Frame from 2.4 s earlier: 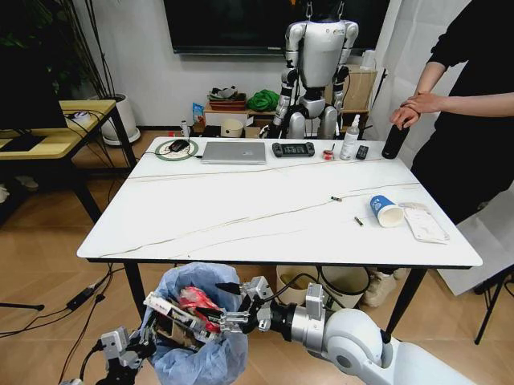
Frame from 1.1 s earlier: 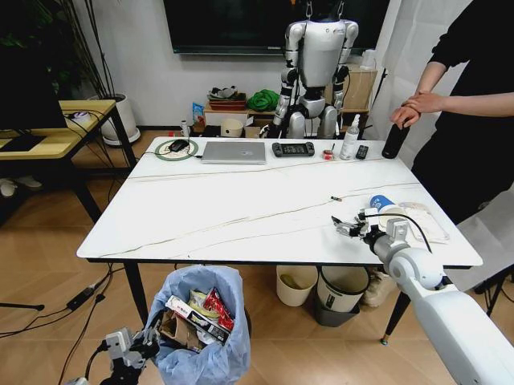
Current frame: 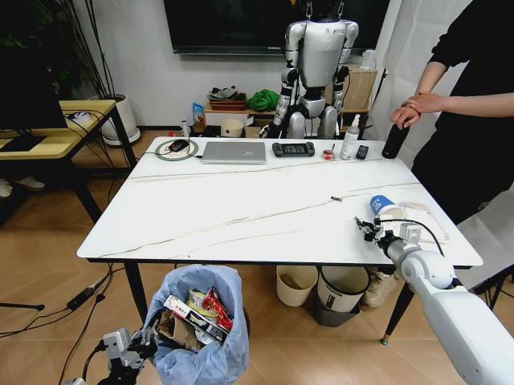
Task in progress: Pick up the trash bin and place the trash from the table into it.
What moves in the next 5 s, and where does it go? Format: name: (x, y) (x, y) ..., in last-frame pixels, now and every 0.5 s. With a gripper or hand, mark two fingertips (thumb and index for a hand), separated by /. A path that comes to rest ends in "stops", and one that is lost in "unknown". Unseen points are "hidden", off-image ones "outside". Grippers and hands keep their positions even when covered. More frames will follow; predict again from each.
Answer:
small battery: (358, 221) (327, 233) (261, 260) (201, 286) hidden hidden hidden hidden hidden hidden hidden
robot's right gripper: (363, 224)/(359, 224) (355, 220)/(355, 220) (267, 224)/(267, 224) (209, 291)/(209, 291) (226, 269)/(213, 283) (280, 199)/(257, 209) (322, 175)/(300, 178) (341, 191)/(320, 194) (345, 196)/(324, 198) (340, 198)/(328, 199) (336, 201)/(336, 201)

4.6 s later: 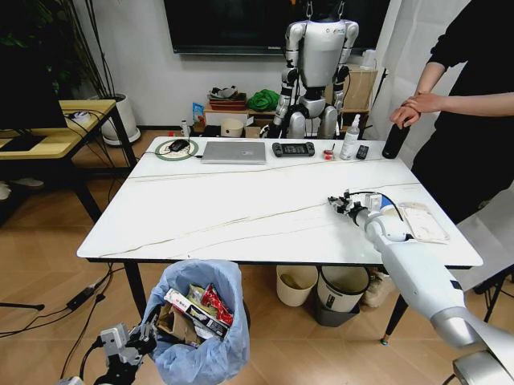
trash bin with blue liner: (198, 322) (198, 322) (196, 322) (195, 321) (197, 319) (199, 321) (199, 328) (198, 333) stops
small battery: (336, 199) (334, 198) (287, 209) (240, 239) hidden hidden hidden hidden hidden hidden hidden
white plastic package: (423, 222) (423, 222) (423, 222) (423, 222) (423, 222) (423, 222) (423, 222) (423, 222) (422, 222) (413, 222) (405, 222)
blue paper cup: (386, 211) (386, 211) (386, 211) (386, 211) (386, 211) (386, 211) (386, 211) (386, 211) (385, 211) (376, 211) (368, 212)
red snack wrapper: (217, 305) (217, 305) (216, 304) (216, 302) (217, 301) (218, 304) (217, 314) (217, 322) stops
human hand on the left: (405, 125)/(401, 128) (405, 125)/(401, 128) (404, 125)/(400, 128) (404, 125)/(400, 128) (404, 125)/(400, 128) (404, 125)/(400, 128) (403, 126)/(399, 129) (403, 126)/(399, 129) (402, 126)/(398, 129) (395, 126)/(391, 129) (389, 126)/(385, 129)
human hand on the right: (415, 95)/(401, 104) (415, 95)/(401, 105) (415, 95)/(401, 105) (415, 95)/(401, 105) (415, 95)/(401, 105) (415, 95)/(401, 105) (415, 95)/(400, 105) (414, 95)/(400, 105) (413, 95)/(399, 105) (407, 95)/(393, 105) (401, 95)/(387, 104)
robot's left gripper: (156, 307)/(157, 307) (157, 307)/(157, 307) (156, 306)/(156, 306) (155, 306)/(155, 306) (157, 304)/(157, 304) (158, 304)/(158, 304) (161, 310)/(161, 310) (161, 316)/(161, 316) (163, 317)/(163, 317) stops
robot's right gripper: (340, 199)/(330, 200) (335, 202)/(335, 202) (319, 187)/(318, 187) (232, 246)/(232, 246) (216, 284)/(216, 284) (248, 254)/(234, 267) (357, 220)/(326, 227) (407, 258)/(371, 258) (405, 271)/(369, 273) (392, 268)/(359, 270) (395, 267)/(362, 268)

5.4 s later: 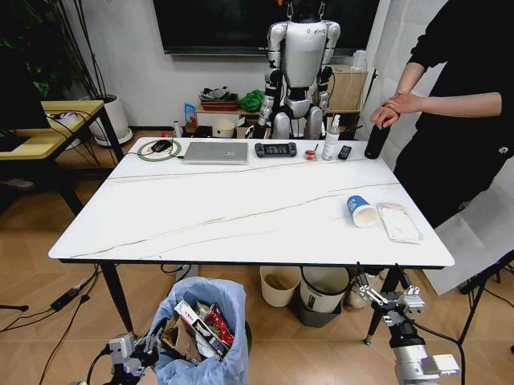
white plastic package: (398, 222) (378, 222) (369, 221) (369, 221) (369, 221) (370, 221) (368, 221) (370, 213) (349, 194) (298, 199) (231, 246)
blue paper cup: (361, 212) (341, 211) (331, 210) stops
red snack wrapper: (218, 325) (218, 324) (218, 322) (218, 322) (217, 316) (217, 312) (216, 309) (217, 310) (215, 316) (212, 324) (208, 326)
human hand on the left: (384, 126)/(380, 129) (367, 125)/(363, 128) (357, 125)/(354, 128) stops
human hand on the right: (397, 95)/(382, 104) (380, 94)/(366, 103) (371, 93)/(357, 103) stops
robot's left gripper: (163, 320)/(163, 320) (164, 320)/(164, 320) (162, 320)/(162, 320) (161, 322)/(161, 322) (158, 316)/(158, 316) (159, 313)/(160, 312) (158, 310)/(158, 310) (159, 311)/(160, 311) (159, 318)/(159, 317) (155, 328)/(155, 328) (148, 333)/(148, 333)
robot's right gripper: (394, 266)/(361, 266) (396, 263)/(363, 265) (400, 245)/(371, 248) (402, 230)/(373, 237) (386, 221)/(360, 229) (385, 226)/(368, 232) (378, 230)/(375, 231) (380, 225)/(380, 225) (388, 197)/(388, 197) (307, 205)/(307, 205) (240, 272)/(239, 272)

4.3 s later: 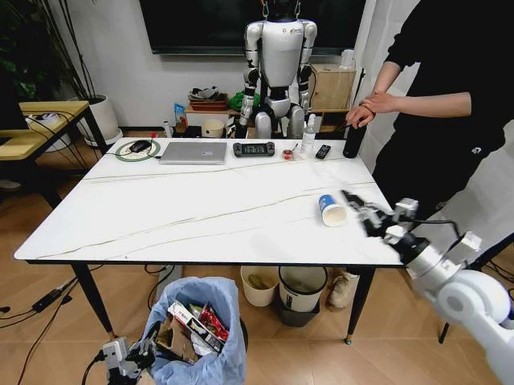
white plastic package: (325, 180) (258, 227) (191, 275) (178, 314) (190, 327) (193, 324) (197, 322) stops
blue paper cup: (333, 210) (333, 210) (333, 210) (333, 210) (333, 210) (333, 210) (333, 210) (333, 210) (333, 210) (331, 209) (302, 210)
red snack wrapper: (213, 322) (210, 325) (206, 328) (203, 322) (208, 319) (212, 316) (216, 315) stops
robot's left gripper: (156, 323)/(157, 323) (150, 329)/(150, 329) (149, 331)/(149, 330) (150, 324)/(150, 324) (150, 323)/(150, 323) (152, 317)/(152, 317) (156, 314)/(156, 314) stops
robot's right gripper: (350, 194)/(350, 194) (256, 247)/(256, 247) (220, 290)/(219, 290) (205, 322)/(205, 322) (213, 318)/(207, 324) (247, 269)/(229, 283) (317, 219)/(292, 225) (333, 216)/(309, 218) (330, 209)/(315, 210) (323, 210)/(321, 211) (321, 209)/(321, 209)

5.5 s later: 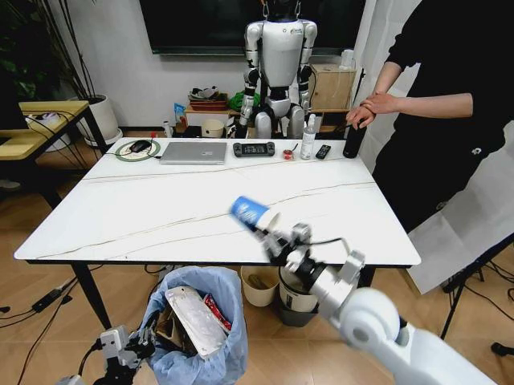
trash bin with blue liner: (195, 328) (195, 326) (196, 324) (195, 323) (195, 325) (192, 331) (186, 332) (186, 333) (186, 334) (183, 341) (177, 344)
white plastic package: (197, 322) (196, 319) (195, 318) (194, 317) (195, 320) (194, 328) (187, 329) (187, 330) (187, 331) (184, 339) (178, 344)
blue paper cup: (255, 215) (195, 275) (193, 294) (211, 297) (214, 301) (213, 311) (206, 313) (206, 314) (205, 314) (202, 322) (196, 328)
human hand on the left: (361, 127)/(357, 130) (361, 127)/(357, 130) (361, 127)/(357, 130) (360, 127)/(356, 130) (360, 127)/(356, 130) (359, 126)/(355, 129) (359, 125)/(355, 129) (361, 123)/(357, 126) (363, 120)/(358, 123) (365, 114)/(360, 117) (365, 108)/(361, 111)
human hand on the right: (375, 95)/(361, 103) (375, 95)/(361, 103) (375, 95)/(361, 103) (374, 95)/(361, 103) (375, 95)/(361, 103) (373, 95)/(360, 103) (373, 94)/(359, 103) (376, 90)/(361, 100) (378, 87)/(363, 96) (380, 80)/(365, 90) (381, 74)/(365, 84)
robot's left gripper: (155, 313)/(155, 313) (155, 310)/(155, 310) (157, 309)/(157, 309) (155, 307)/(156, 307) (156, 308)/(157, 308) (156, 316)/(157, 316) (147, 311)/(147, 311) (148, 311)/(148, 311) (152, 316)/(152, 316) (149, 328)/(149, 328) (144, 334)/(144, 334)
robot's right gripper: (253, 222)/(253, 223) (200, 288)/(200, 288) (194, 304)/(193, 306) (215, 287)/(201, 304) (249, 264)/(225, 286) (354, 261)/(327, 275) (379, 275)/(350, 283) stops

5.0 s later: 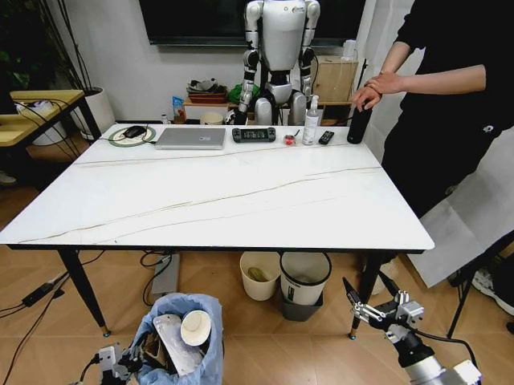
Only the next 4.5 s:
trash bin with blue liner: (177, 344) (173, 351) (170, 355) (170, 355) (172, 352) (172, 350) stops
white plastic package: (178, 344) (172, 350) (170, 355) (170, 355) (172, 351) (172, 347) (174, 345) (177, 346) stops
blue paper cup: (196, 328) (189, 333) (186, 339) (186, 339) (187, 335) (187, 332) (188, 330) (191, 334) stops
human hand on the left: (365, 108)/(361, 111) (369, 103)/(363, 107) (371, 97)/(365, 101) (374, 92)/(367, 96) (375, 87)/(369, 90) (377, 81)/(370, 85) stops
human hand on the right: (381, 74)/(365, 84) (383, 68)/(369, 79) (387, 62)/(372, 72) (389, 55)/(374, 66) (390, 47)/(374, 59) (390, 42)/(375, 54) stops
robot's left gripper: (144, 334)/(144, 334) (141, 343)/(142, 343) (139, 352)/(139, 352) (141, 353)/(141, 353) (142, 348)/(143, 348) (143, 345)/(143, 344) (146, 343)/(146, 342) (148, 343)/(148, 343) (145, 345)/(151, 342) (131, 355)/(143, 349)

